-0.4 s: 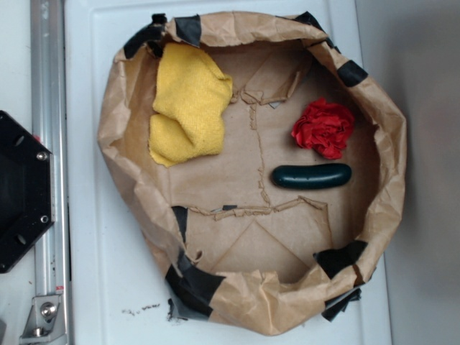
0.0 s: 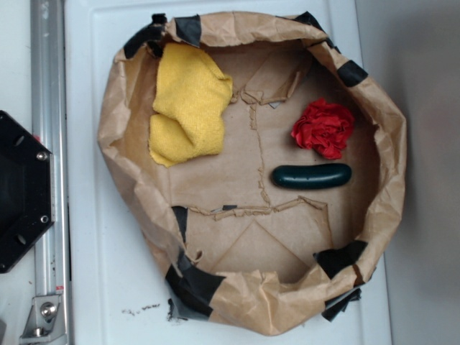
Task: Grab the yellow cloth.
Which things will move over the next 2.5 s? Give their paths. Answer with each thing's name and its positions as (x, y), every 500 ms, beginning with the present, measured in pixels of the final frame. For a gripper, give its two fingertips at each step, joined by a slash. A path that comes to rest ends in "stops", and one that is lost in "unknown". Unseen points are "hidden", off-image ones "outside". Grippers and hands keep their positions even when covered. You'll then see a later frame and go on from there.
yellow cloth: (189, 106) (189, 106) (189, 106) (195, 106) (213, 115) (254, 147)
robot gripper: outside outside (195, 165)/(197, 84) (179, 149)/(184, 83) (195, 127)/(198, 112) (221, 153)/(224, 138)

